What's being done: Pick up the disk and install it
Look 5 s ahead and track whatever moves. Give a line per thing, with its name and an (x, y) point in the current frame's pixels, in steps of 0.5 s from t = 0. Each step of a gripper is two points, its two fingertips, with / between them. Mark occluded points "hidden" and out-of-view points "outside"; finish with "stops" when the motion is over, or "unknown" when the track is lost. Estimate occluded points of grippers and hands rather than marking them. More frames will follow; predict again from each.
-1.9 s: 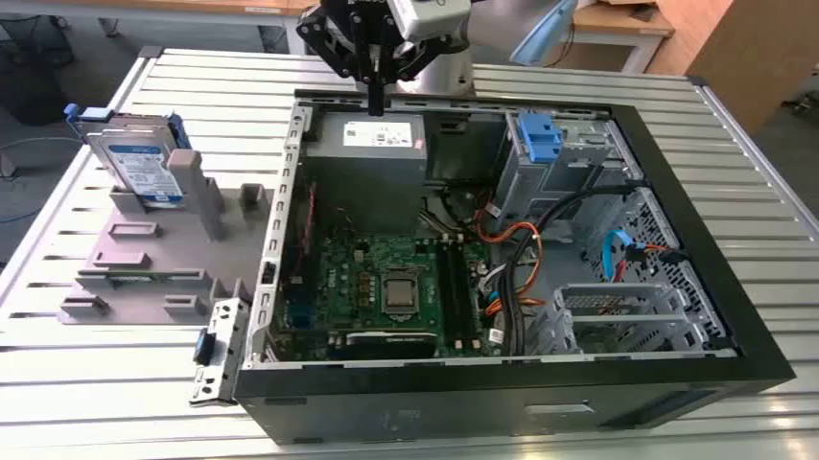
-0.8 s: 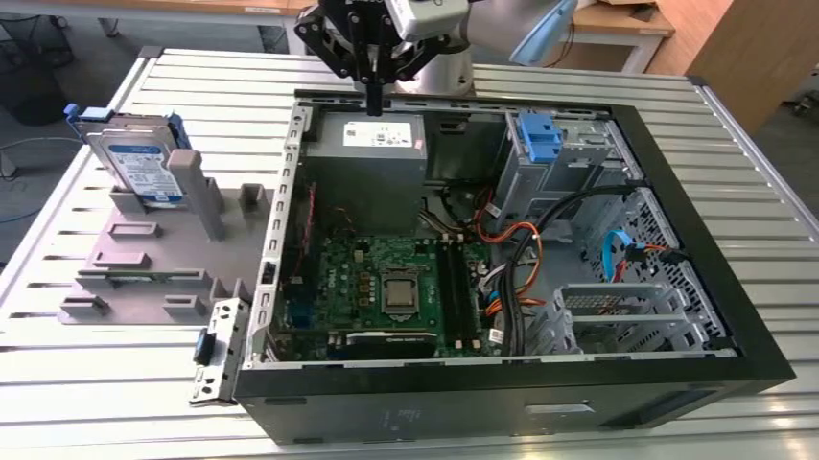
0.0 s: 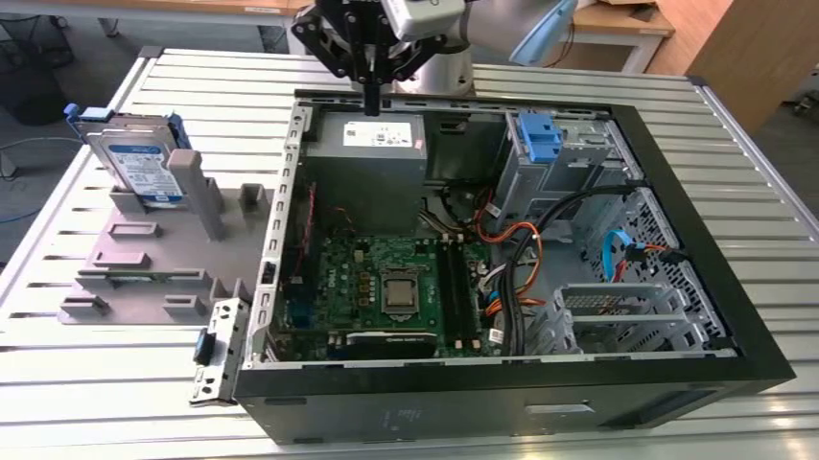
gripper: (362, 123)/(361, 123) (360, 123)/(359, 123) (358, 123)/(357, 123) (357, 123)/(356, 123) (356, 123)/(355, 123) (354, 123)/(353, 123) (350, 123)/(350, 123) (347, 124)/(347, 124) (344, 124)/(343, 124) (340, 124)/(340, 124) (336, 124)/(335, 124)

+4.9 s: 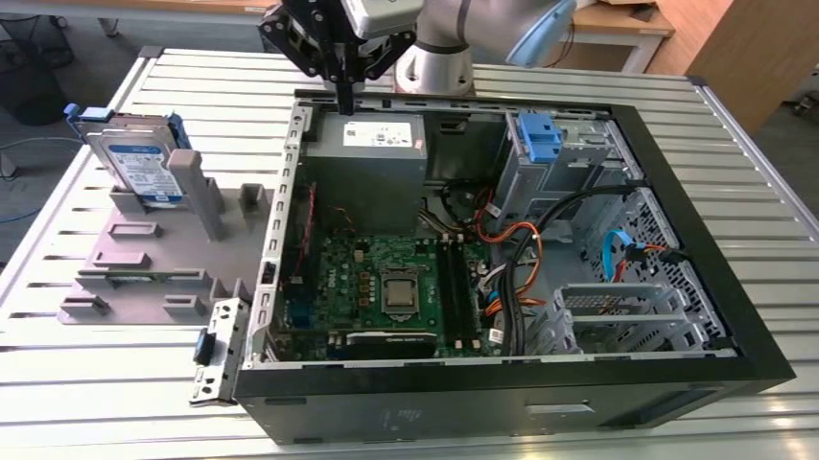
gripper: (337, 124)/(336, 124) (332, 124)/(332, 124) (327, 125)/(327, 125) (323, 125)/(322, 125) (322, 125)/(322, 125) (322, 125)/(321, 125) (322, 125)/(321, 125) (319, 125)/(318, 125) (316, 125)/(315, 125) stops

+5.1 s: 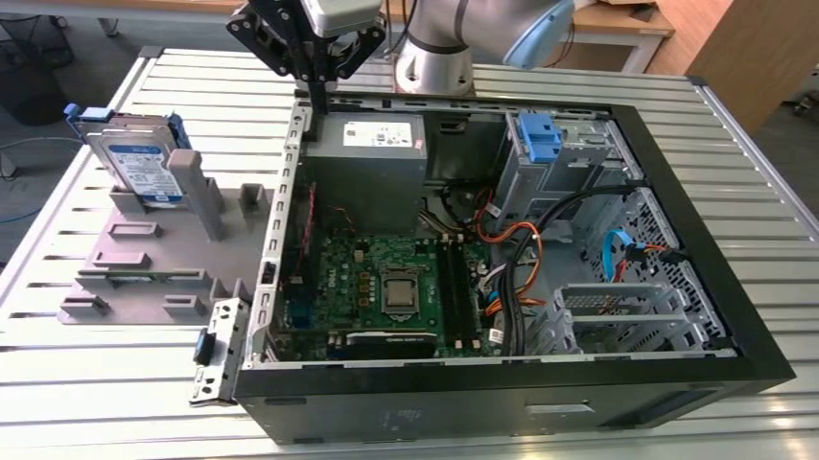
gripper: (311, 125)/(310, 125) (310, 126)/(309, 126) (305, 126)/(305, 126) (300, 126)/(300, 126) (297, 126)/(296, 126) (294, 126)/(294, 126) (292, 126)/(291, 126) (288, 127)/(287, 127) (283, 127)/(283, 127) (278, 127)/(277, 127) (271, 128)/(271, 128)

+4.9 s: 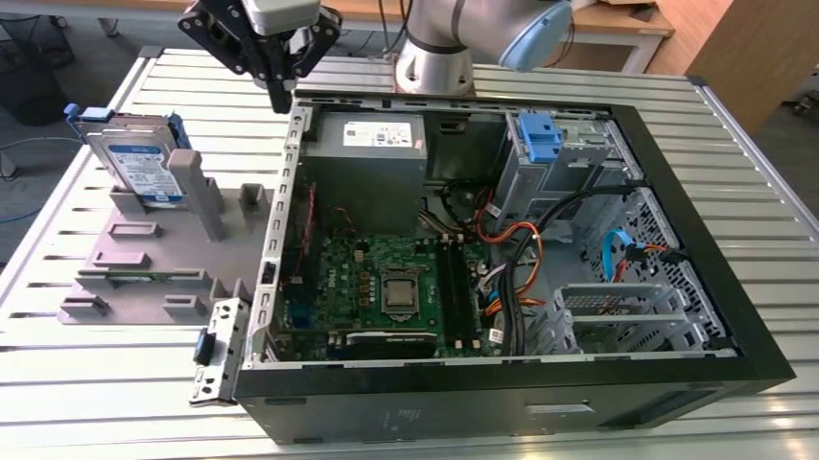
gripper: (273, 128)/(272, 128) (266, 128)/(265, 128) (259, 128)/(258, 128) (252, 129)/(252, 129) (246, 129)/(245, 129) (238, 129)/(238, 129) (231, 130)/(230, 130) (224, 130)/(224, 130) (217, 131)/(216, 131) (210, 131)/(209, 131) (203, 132)/(202, 132)

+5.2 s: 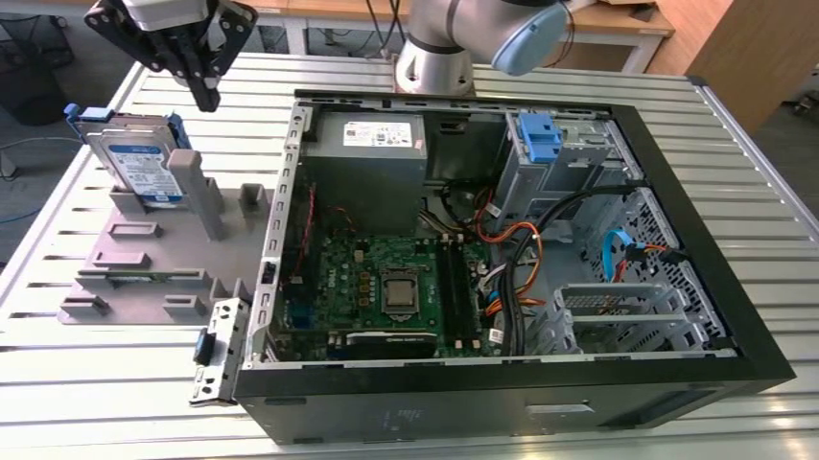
gripper: (200, 132)/(199, 132) (193, 132)/(192, 132) (186, 132)/(185, 132) (178, 133)/(178, 133) (171, 133)/(170, 133) (165, 134)/(164, 134) (163, 134)/(163, 134) (163, 134)/(162, 134) (160, 134)/(159, 134) (154, 135)/(154, 135) (149, 136)/(149, 136)

